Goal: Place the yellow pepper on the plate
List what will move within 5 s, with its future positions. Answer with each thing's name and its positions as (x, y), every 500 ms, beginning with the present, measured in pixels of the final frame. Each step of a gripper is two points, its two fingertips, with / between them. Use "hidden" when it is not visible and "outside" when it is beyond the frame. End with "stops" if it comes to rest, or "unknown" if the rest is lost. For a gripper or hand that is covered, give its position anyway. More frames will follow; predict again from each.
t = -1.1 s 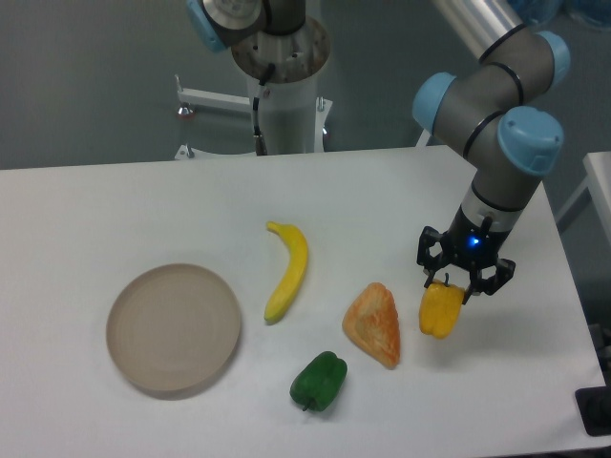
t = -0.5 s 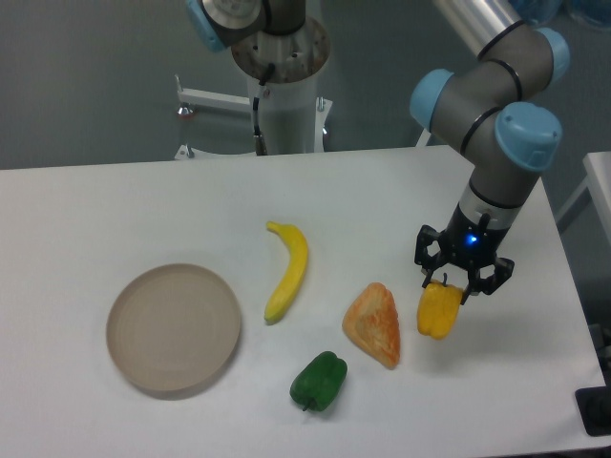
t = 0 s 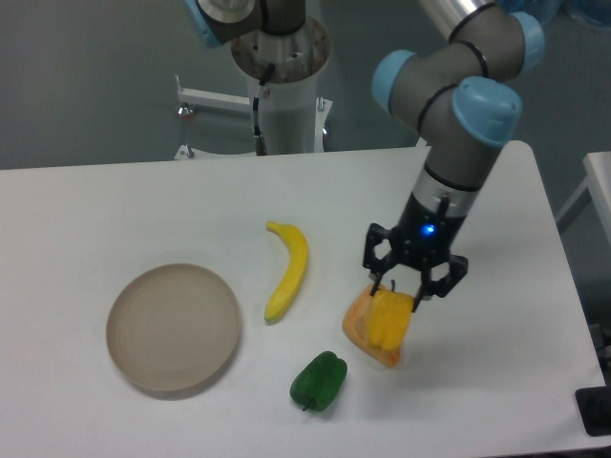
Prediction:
yellow bell pepper: (389, 319) (303, 315) (237, 301) (202, 304) (177, 308) (174, 312) (175, 316) (176, 316) stops
gripper: (413, 310)/(377, 296) (321, 308)/(287, 292) (260, 289)/(230, 273) (225, 300)/(200, 281) (200, 306)/(178, 285) (197, 310)/(176, 289) (197, 314)/(176, 293) (198, 314)/(176, 292) (206, 317)/(172, 284) (243, 311)/(202, 279) (352, 298)/(303, 273)

